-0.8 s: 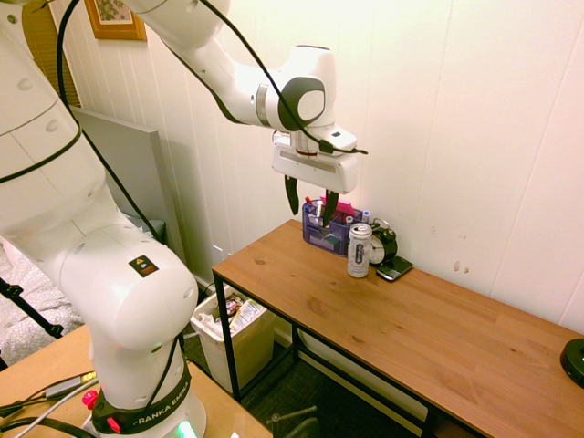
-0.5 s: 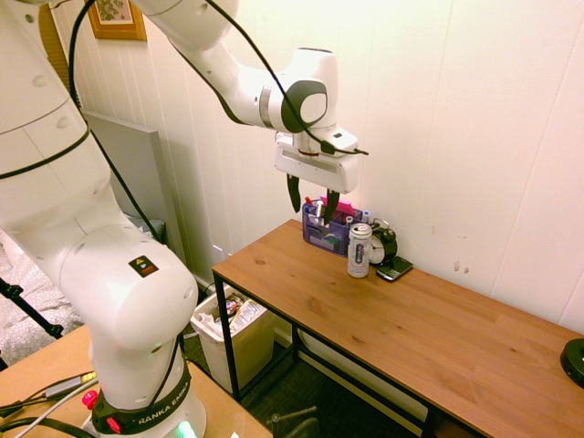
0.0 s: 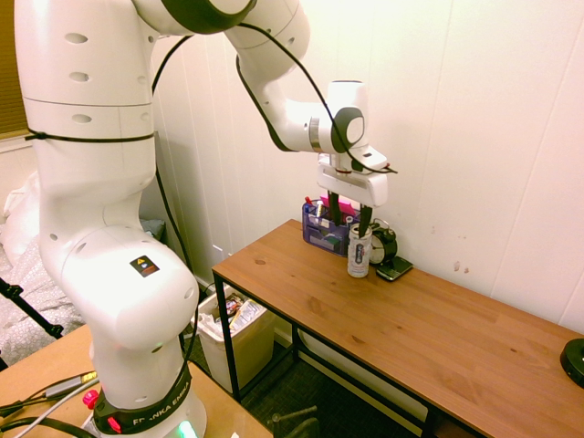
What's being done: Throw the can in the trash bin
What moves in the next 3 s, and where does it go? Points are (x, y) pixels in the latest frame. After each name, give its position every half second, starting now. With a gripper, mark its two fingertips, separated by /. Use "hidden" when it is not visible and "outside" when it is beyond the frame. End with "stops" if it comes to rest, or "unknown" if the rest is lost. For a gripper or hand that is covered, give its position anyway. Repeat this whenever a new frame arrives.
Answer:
silver drink can: (360, 251) (360, 251) (359, 250) (358, 248) (311, 238) (253, 225) (218, 217)
gripper: (358, 232)/(335, 221) (372, 245)/(351, 232) (374, 244)/(353, 231) (370, 243)/(358, 235) (345, 226)/(332, 220) (240, 194)/(228, 191) (224, 206)/(213, 203)

